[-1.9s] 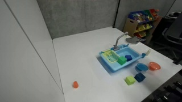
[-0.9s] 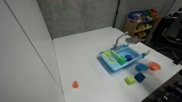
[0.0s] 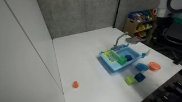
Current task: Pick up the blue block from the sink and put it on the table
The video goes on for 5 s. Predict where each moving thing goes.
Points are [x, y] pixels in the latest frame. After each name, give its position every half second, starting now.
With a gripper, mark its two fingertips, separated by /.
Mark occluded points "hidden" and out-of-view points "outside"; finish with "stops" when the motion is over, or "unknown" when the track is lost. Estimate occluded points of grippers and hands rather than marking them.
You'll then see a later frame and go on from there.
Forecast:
gripper: [161, 36]/[155, 41] [150, 36]/[145, 40] [143, 39]/[136, 42] [140, 41]/[134, 45] [143, 46]/[137, 49] [143, 50]/[137, 53] [141, 53]/[135, 56] [141, 52]/[134, 54] [139, 54]/[133, 57] [134, 55]/[129, 58] [132, 55]/[126, 58]

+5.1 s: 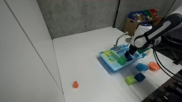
blue block: [129, 58] [129, 58] [129, 58] [129, 58] [129, 58] [128, 57] [128, 56] [129, 55] [134, 52] [138, 49] [147, 48]
gripper: [132, 55]/[126, 58] [132, 55]/[126, 57] [134, 55]/[127, 57] [134, 56]/[126, 57] [133, 57]/[125, 58] [133, 57]/[126, 58] [131, 59]/[127, 59] [131, 55]/[127, 56] [134, 52]/[130, 53] [141, 49]/[137, 50] [151, 48]/[146, 49]

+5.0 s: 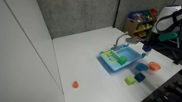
blue block: [147, 48] [157, 50] [160, 54] [158, 55] [156, 57] [154, 58] [153, 60] stops
gripper: [151, 48]/[146, 49] [161, 50]/[155, 50] [164, 54]/[159, 55] [164, 58]/[158, 58] [159, 58]/[154, 59] [157, 59]/[152, 60] [158, 57]/[150, 59] [152, 54]/[144, 56] [146, 51]/[139, 54] [144, 49]/[138, 52] [144, 48]/[137, 52]

